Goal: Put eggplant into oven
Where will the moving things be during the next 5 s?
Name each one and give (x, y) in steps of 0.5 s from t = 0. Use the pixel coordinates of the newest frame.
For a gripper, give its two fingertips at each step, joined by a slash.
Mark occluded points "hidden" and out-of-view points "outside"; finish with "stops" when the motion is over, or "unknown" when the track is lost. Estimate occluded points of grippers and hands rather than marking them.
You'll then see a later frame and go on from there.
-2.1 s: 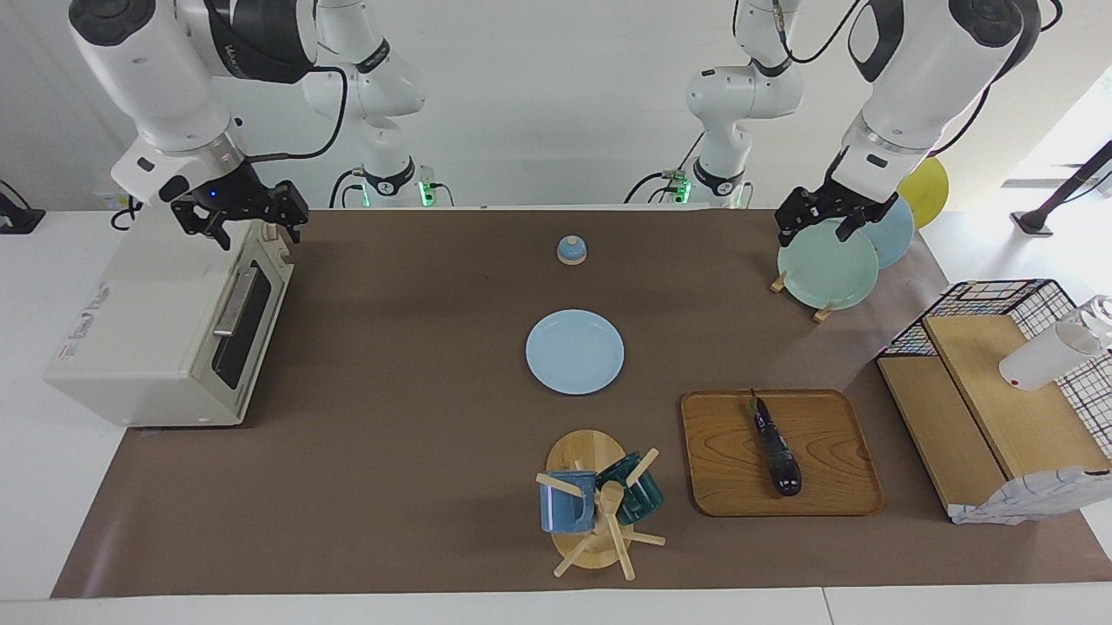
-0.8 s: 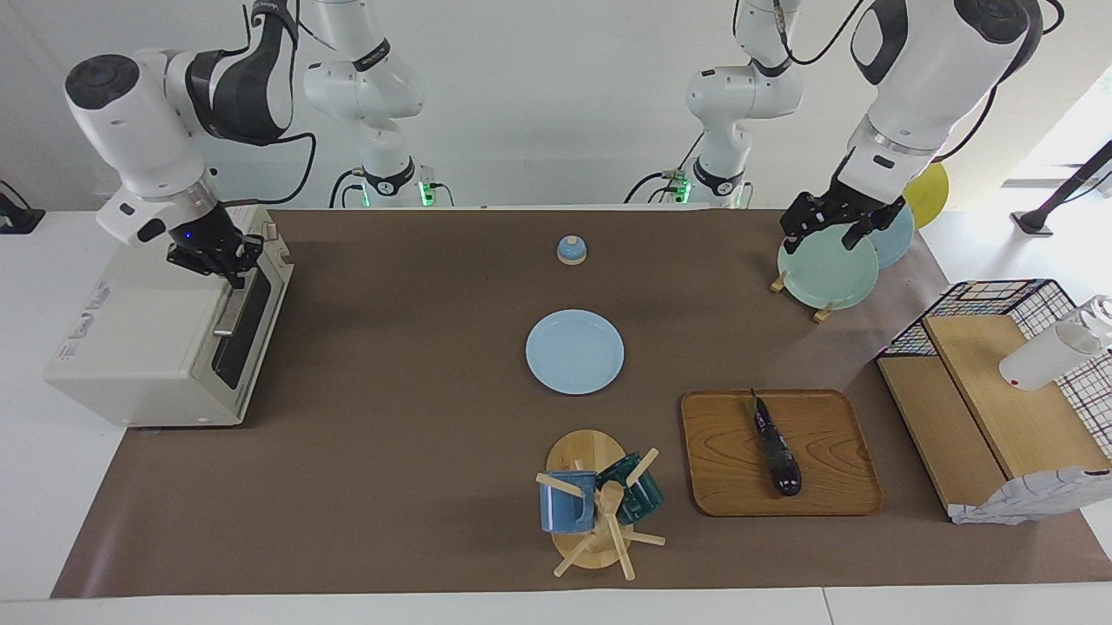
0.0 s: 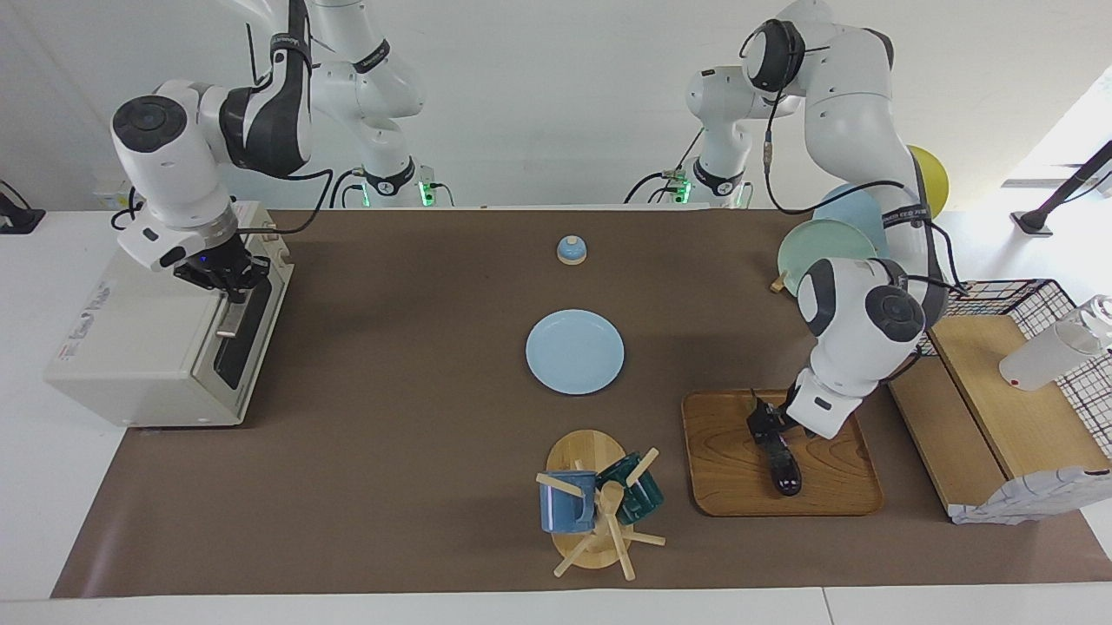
dark purple eggplant: (777, 448) (777, 448) (777, 446) (753, 415) (669, 332) (594, 316) (580, 327) (577, 337) stops
oven door with glass window: (247, 326) (264, 332) (289, 345) (300, 349) stops
robot's left gripper: (762, 441)/(810, 436) (764, 457)/(811, 453) (770, 461)/(793, 458) (772, 429)/(793, 426) (668, 335)/(691, 333) (577, 327)/(597, 326) (569, 344)/(588, 343) (569, 345)/(610, 342) (707, 324)/(758, 318) (795, 292)/(848, 289) (795, 258)/(850, 255)
robot's right gripper: (237, 298)/(238, 298) (305, 321)/(306, 321) (341, 346)/(342, 346) (352, 359)/(353, 359) (376, 359)/(377, 359) (348, 343)/(388, 342) (343, 341)/(394, 340) (347, 341)/(398, 339) (450, 327)/(502, 318) (597, 333)/(644, 327) (612, 350)/(648, 344)

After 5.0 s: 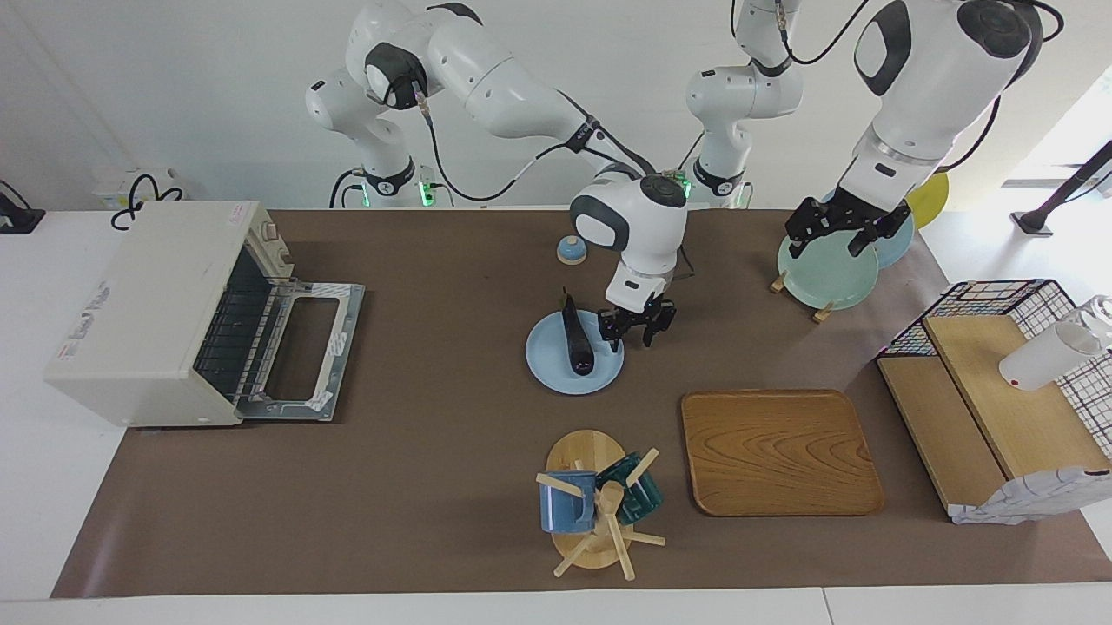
dark purple eggplant: (577, 339) (539, 339) (501, 340) (358, 326) (261, 326) (231, 326) (243, 319) (251, 318) (248, 319) (248, 319) (239, 316)
light blue plate: (575, 351) (542, 349) (510, 347) (371, 325) (275, 322) (243, 326) (246, 325) (247, 325) (247, 325) (247, 325) (237, 321)
robot's left gripper: (797, 255)/(852, 252) (803, 243)/(859, 239) (804, 243)/(861, 239) (811, 242)/(868, 238) (814, 241)/(871, 238) stops
robot's right gripper: (614, 351)/(646, 346) (620, 350)/(622, 350) (560, 343)/(562, 343) (418, 325)/(419, 325) (321, 318)/(323, 318) (287, 321)/(291, 321) (284, 325)/(304, 323) (349, 336)/(349, 336) (370, 354)/(371, 354) (355, 353)/(356, 353) (343, 348)/(343, 348)

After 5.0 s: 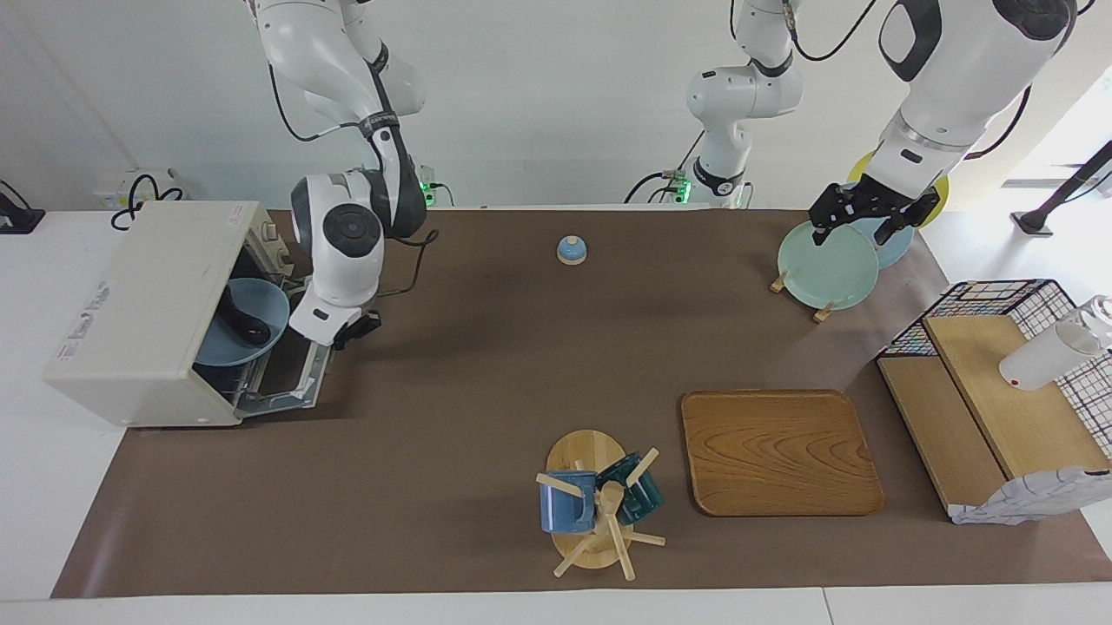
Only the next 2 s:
light blue plate: (236, 321) (200, 321) stops
oven door with glass window: (288, 344) (246, 326) stops
robot's right gripper: (337, 347)/(338, 347) (226, 317)/(227, 317) (253, 279)/(267, 276) (252, 251)/(300, 246) (245, 247)/(307, 241)

